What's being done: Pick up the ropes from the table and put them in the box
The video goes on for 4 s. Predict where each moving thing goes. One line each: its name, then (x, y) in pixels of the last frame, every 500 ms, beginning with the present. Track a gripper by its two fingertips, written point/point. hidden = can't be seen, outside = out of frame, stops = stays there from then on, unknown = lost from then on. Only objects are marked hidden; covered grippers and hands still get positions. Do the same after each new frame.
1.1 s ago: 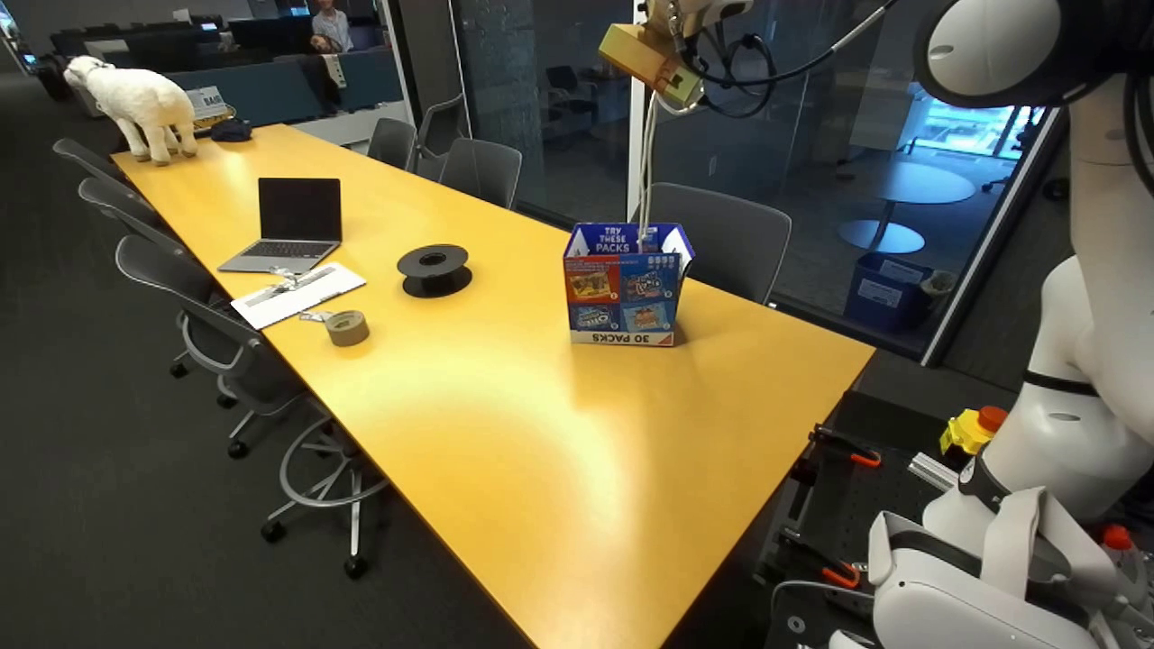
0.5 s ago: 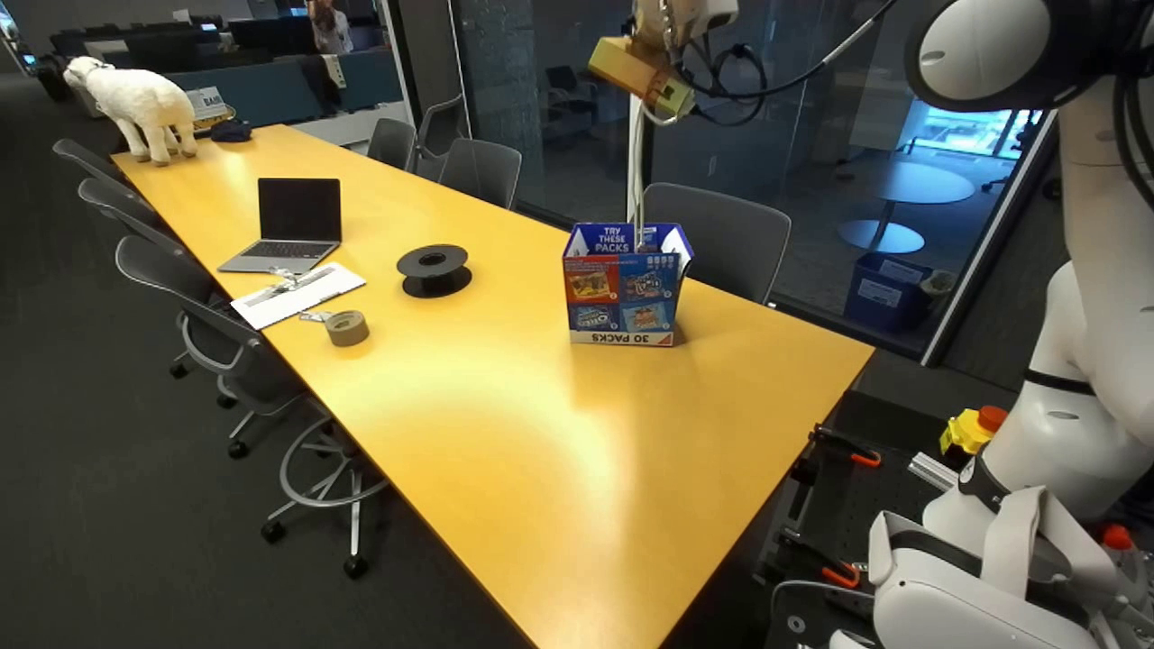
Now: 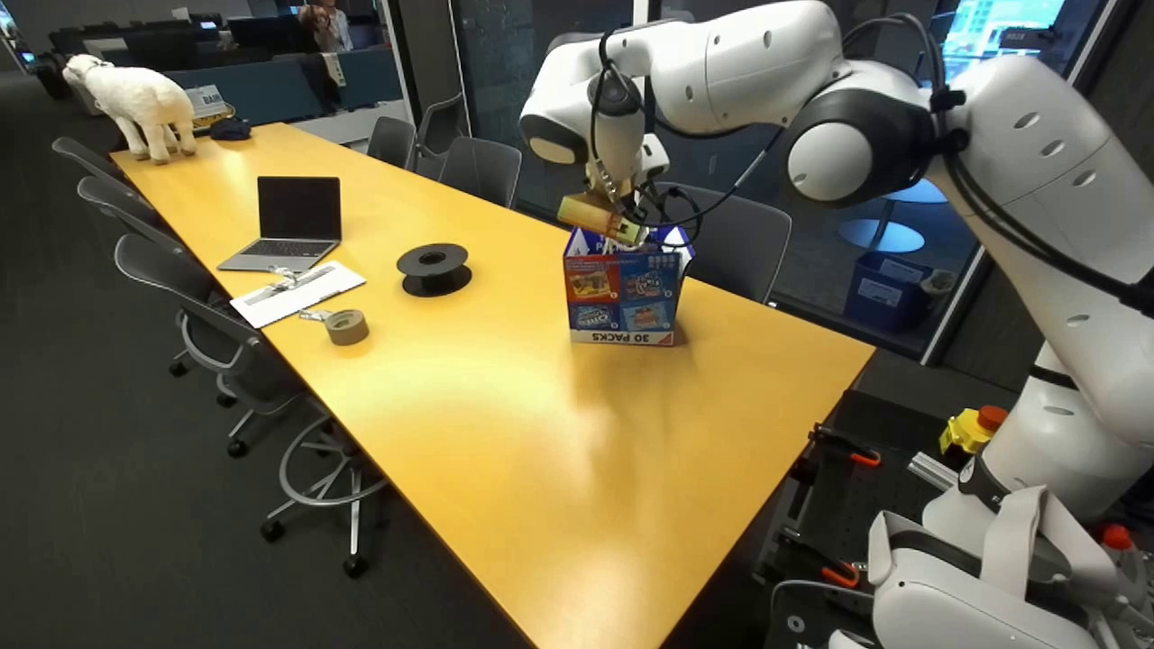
gripper: (617, 232)/(614, 231) (611, 253)/(609, 252) (602, 236)/(600, 236) (609, 233)/(607, 232) (617, 236)/(600, 230) (619, 237)/(578, 231) (632, 251)/(589, 251) (661, 293)/(618, 301) (687, 287)/(642, 298)

